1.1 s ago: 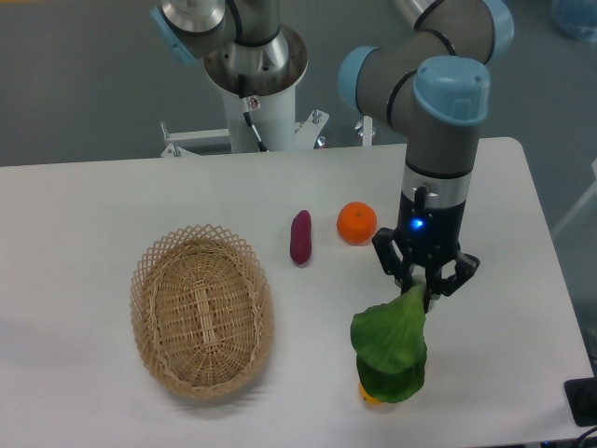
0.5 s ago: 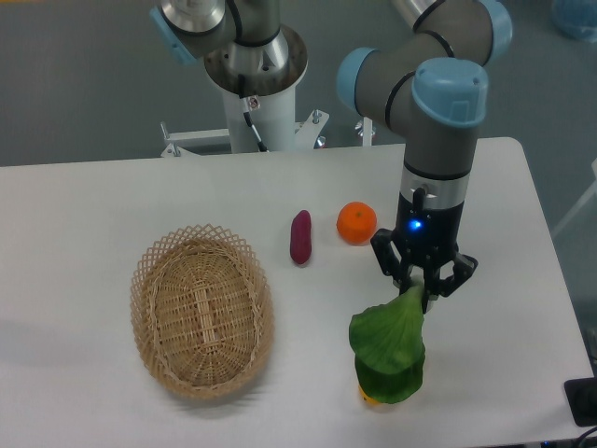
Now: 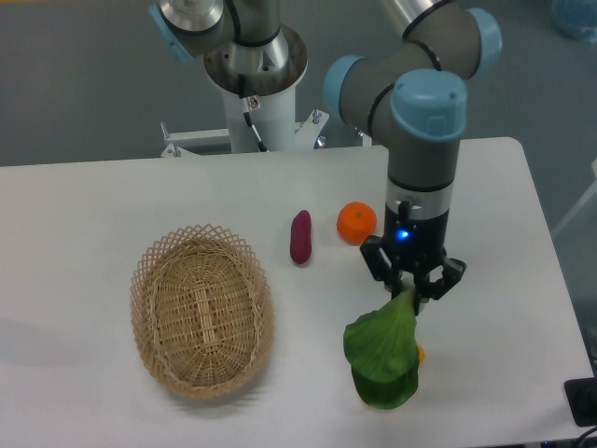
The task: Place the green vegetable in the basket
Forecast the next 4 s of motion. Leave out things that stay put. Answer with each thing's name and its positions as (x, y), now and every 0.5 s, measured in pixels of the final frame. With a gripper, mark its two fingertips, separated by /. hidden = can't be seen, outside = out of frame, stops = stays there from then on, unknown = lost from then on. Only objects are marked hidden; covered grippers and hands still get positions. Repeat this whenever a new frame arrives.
green bok choy: (383, 349) (303, 346) (222, 343) (189, 340) (193, 336) (198, 333) stops
gripper: (413, 309)/(399, 304) (328, 314)/(315, 311) (228, 310)/(217, 307) (222, 293)/(212, 289) (223, 293)/(211, 288) (236, 298)/(195, 282) (263, 310)/(217, 296) (362, 308)/(307, 296) (444, 248)/(389, 228)

